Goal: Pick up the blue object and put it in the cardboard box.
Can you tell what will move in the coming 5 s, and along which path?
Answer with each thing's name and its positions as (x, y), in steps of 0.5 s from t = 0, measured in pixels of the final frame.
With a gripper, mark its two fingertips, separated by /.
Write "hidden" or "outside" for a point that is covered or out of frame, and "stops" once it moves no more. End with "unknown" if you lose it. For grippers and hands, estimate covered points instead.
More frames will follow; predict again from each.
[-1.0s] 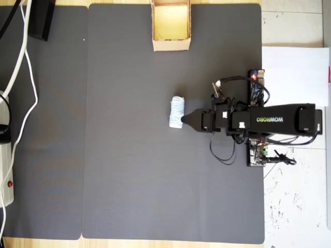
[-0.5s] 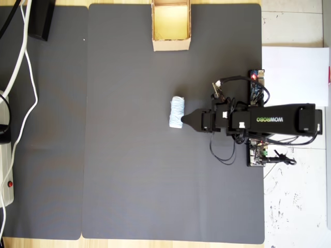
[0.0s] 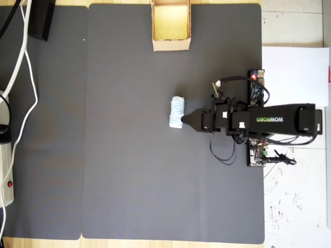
light blue twine spool: (177, 112) (177, 112) (177, 112) (177, 112) (177, 112) (177, 112) (176, 112) (169, 109) (171, 90) (175, 42) (176, 13)
black robot gripper: (181, 119)/(183, 120) (181, 119)/(183, 120) (181, 119)/(183, 120) (181, 119)/(183, 120) (180, 116)/(185, 117) (177, 112)/(188, 114) (168, 111)/(183, 113) (162, 109)/(176, 111) (164, 90)/(175, 94) (170, 35)/(176, 48) (172, 2)/(176, 20)

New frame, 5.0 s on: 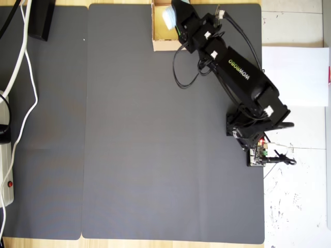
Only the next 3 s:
light blue twine spool: (176, 13) (176, 21) (175, 28) stops
black robot gripper: (172, 2)/(176, 20) (172, 47)/(178, 58) (173, 93)/(180, 97) (179, 117)/(182, 118) (180, 122)/(183, 122) stops

